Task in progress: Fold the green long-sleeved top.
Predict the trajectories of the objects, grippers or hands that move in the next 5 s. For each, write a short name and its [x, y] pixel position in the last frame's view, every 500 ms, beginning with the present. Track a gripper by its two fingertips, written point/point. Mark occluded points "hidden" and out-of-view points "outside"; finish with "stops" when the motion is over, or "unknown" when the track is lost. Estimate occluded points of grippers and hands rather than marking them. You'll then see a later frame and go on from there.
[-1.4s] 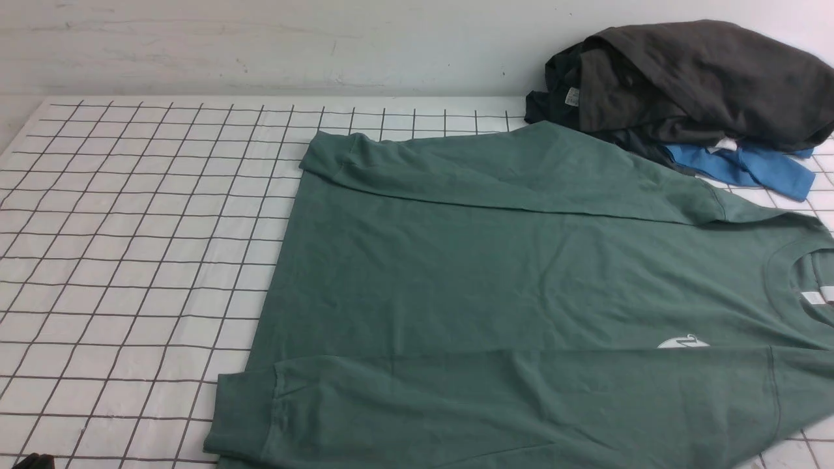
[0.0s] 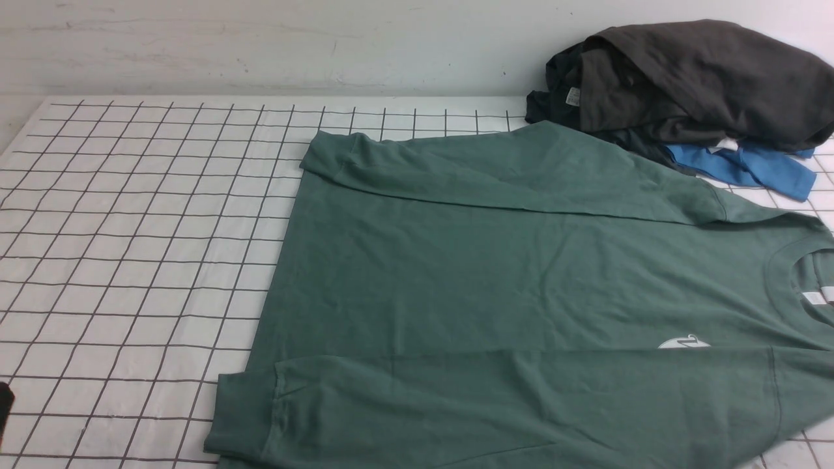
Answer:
robot's left gripper: outside outside [70, 243]/[71, 243] [189, 354]/[218, 359] [210, 386]/[231, 390] [248, 284]/[248, 284] [288, 196]/[291, 197] [279, 142]/[311, 149] [311, 154]/[311, 154] [306, 113]/[313, 115] [328, 153]/[333, 154]
robot's right gripper: outside outside outside [760, 411]/[760, 411] [737, 373]/[737, 373] [736, 371]/[736, 371] [736, 364]/[737, 364] [729, 367]/[729, 367] [727, 360]/[727, 360] [727, 364]/[727, 364] [729, 374]/[729, 374]

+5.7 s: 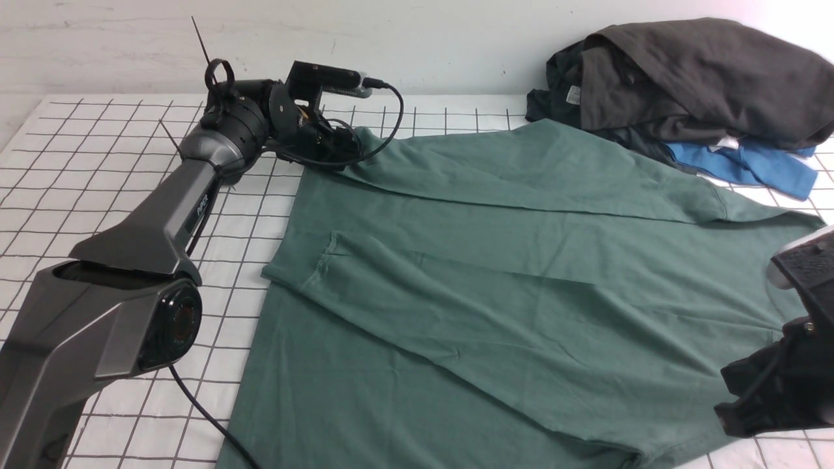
green long-sleeved top: [524, 314] [524, 315] [524, 317] [521, 319] [518, 322] [516, 324] [518, 321] [525, 306] [525, 294] [512, 242] [515, 212]
robot's left gripper: [321, 151]/[350, 157] [333, 131]/[333, 131] [312, 153]/[312, 153] [274, 162]/[274, 162] [244, 260]/[260, 268] [245, 438]/outside [251, 464]/outside [212, 395]/[213, 396] [207, 389]/[208, 390] [241, 160]/[242, 161] [299, 93]/[325, 99]
robot's right gripper: [734, 379]/[734, 379] [734, 389]/[734, 389] [737, 388]/[737, 388] [756, 388]/[756, 388] [753, 348]/[753, 348] [752, 357]/[752, 357] [752, 364]/[752, 364] [784, 445]/[793, 420] [767, 433]/[771, 409] [781, 241]/[783, 240] [705, 199]/[725, 193]

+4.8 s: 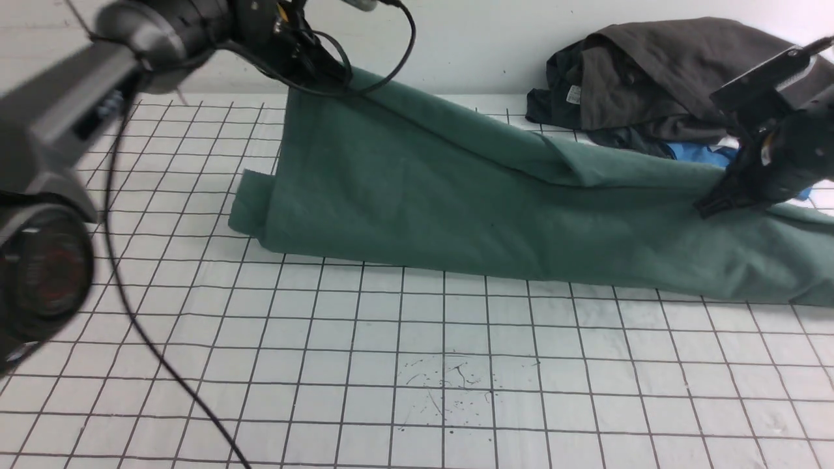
green long-sleeved top: [511, 206] [521, 221] [521, 221] [521, 221] [522, 220] [523, 219] [524, 218] [524, 218] [564, 218] [533, 207] [497, 218]
robot's left gripper: [312, 64]/[317, 66] [279, 88]/[314, 96] [346, 143]/[346, 143] outside [322, 47]/[322, 47] [122, 189]/[122, 189] [100, 434]/[100, 434] [128, 393]/[128, 393] [128, 393]/[128, 393] [137, 395]/[137, 395] [137, 400]/[137, 400]
robot's right gripper: [736, 195]/[739, 193] [671, 170]/[706, 161] [572, 201]/[572, 201] [588, 127]/[589, 127] [551, 152]/[553, 151] [686, 137]/[693, 137] [812, 213]/outside [778, 279]/[826, 291] outside [617, 76]/[620, 75] [387, 142]/[415, 129]

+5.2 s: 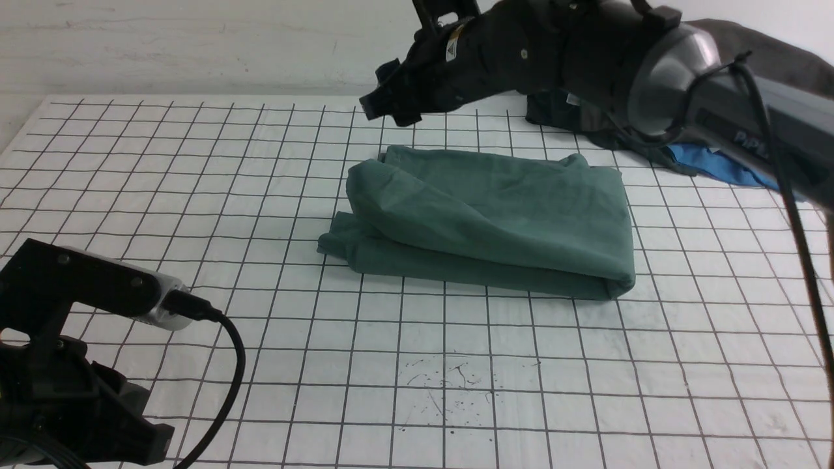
robot's left gripper: [136, 402]/[136, 402] [136, 402]/[136, 402] [136, 402]/[136, 402] [143, 398]/[143, 398] [140, 406]/[140, 406] [36, 366]/[36, 366] [33, 362]/[34, 362] stops
robot's right gripper: [382, 102]/[416, 87] [380, 224]/[381, 224] [464, 146]/[464, 146] [345, 229]/[346, 229] [343, 223]/[343, 223] [396, 142]/[397, 142] [609, 255]/[609, 255] [718, 378]/[718, 378] outside outside outside

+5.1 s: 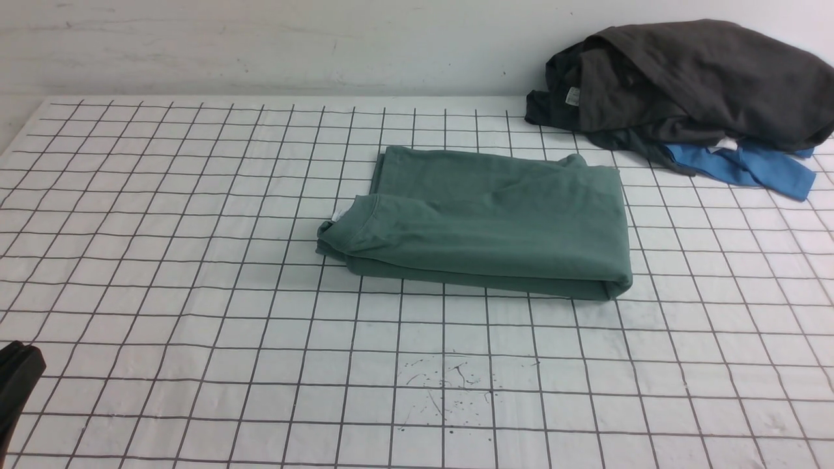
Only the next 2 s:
robot's left gripper: [31, 359]/[31, 359] [29, 435]/[29, 435] outside stops

